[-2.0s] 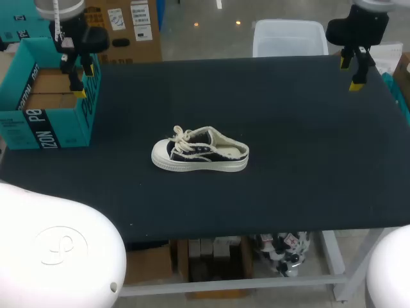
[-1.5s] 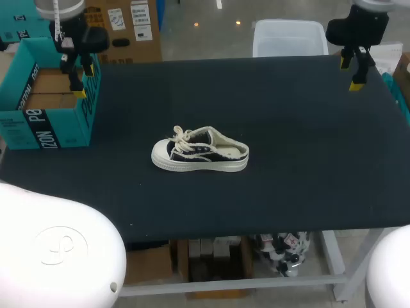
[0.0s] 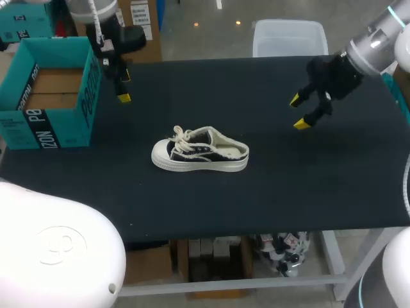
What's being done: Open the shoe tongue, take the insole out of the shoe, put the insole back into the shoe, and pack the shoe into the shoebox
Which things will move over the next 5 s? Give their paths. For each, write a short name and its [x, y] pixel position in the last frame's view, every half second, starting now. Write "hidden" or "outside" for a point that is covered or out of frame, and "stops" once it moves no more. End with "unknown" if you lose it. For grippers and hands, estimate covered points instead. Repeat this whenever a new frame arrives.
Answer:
robot's left gripper: [126, 86] [138, 88] [148, 92] [160, 95] [169, 96] [169, 98] [170, 99] [174, 101] [186, 100] [202, 108] [206, 122]
robot's right gripper: [298, 113] [288, 124] [277, 133] [259, 141] [248, 151] [241, 156] [237, 156] stops

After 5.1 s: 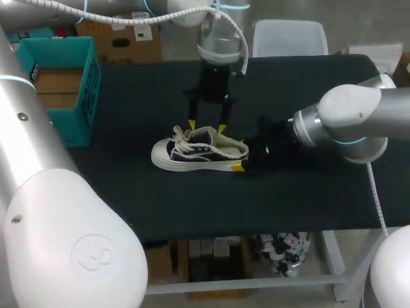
robot's left gripper: [206, 125] [207, 132] [206, 133] [207, 132] [200, 128] [175, 128] [149, 132] [165, 121] [188, 109] [204, 111] [199, 119]

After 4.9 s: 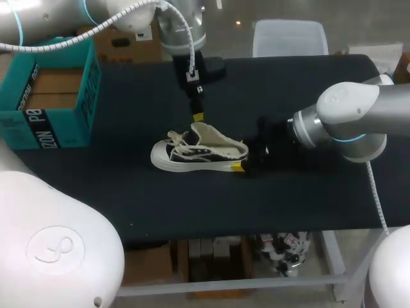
robot's left gripper: [199, 115] [207, 132] [209, 141] [209, 149] [206, 156] [204, 160] [205, 161] [205, 160] [206, 160] [203, 157] [202, 155]

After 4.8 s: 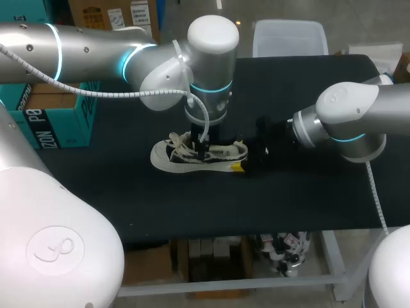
white and blue insole: [204, 154] [204, 153] [205, 152] [205, 150] [210, 145] [215, 136] [216, 129] [209, 117] [195, 115] [183, 115] [170, 117]
robot's left gripper: [202, 155] [202, 155] [201, 154] [203, 145] [212, 139] [215, 126] [216, 116] [210, 106] [192, 104] [175, 106] [157, 112]
robot's right gripper: [238, 157] [238, 157] [238, 157] [239, 156] [238, 157] [238, 157] [238, 157] [243, 154] [253, 130] [238, 113] [226, 117]

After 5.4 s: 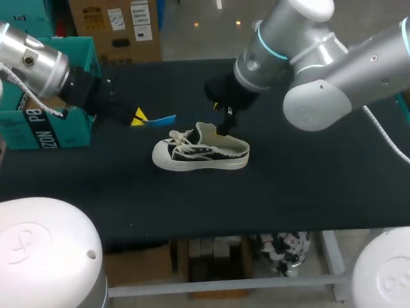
black and white canvas shoe: [201, 150] [201, 150] [201, 150] [203, 144] [211, 135] [217, 135] [214, 142] [213, 147] stops
white and blue insole: [154, 121] [147, 124] [145, 123] [146, 124] [155, 124] [159, 120] [161, 120] [166, 123] [174, 129] [184, 135] [189, 139]
robot's left gripper: [141, 119] [134, 122] [131, 121] [132, 122] [140, 120] [144, 114] [148, 113] [152, 114] [163, 121] [172, 127] [181, 132]
robot's right gripper: [218, 119] [211, 124] [213, 126] [217, 125] [227, 119] [227, 122] [224, 132] [222, 136] [235, 131] [242, 131] [248, 130]

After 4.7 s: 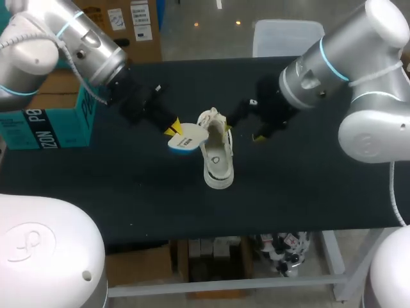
white and blue insole: [188, 137] [190, 140] [198, 152] [202, 156] [204, 156] [207, 155] [207, 156] [207, 157] stops
robot's left gripper: [178, 130] [179, 133] [188, 145] [192, 149] [194, 150] [197, 147] [199, 147] [198, 152] [193, 152] [194, 153] [200, 147]
robot's right gripper: [244, 132] [248, 130] [250, 133] [249, 136] [242, 150] [232, 154] [228, 156] [223, 156] [221, 156] stops

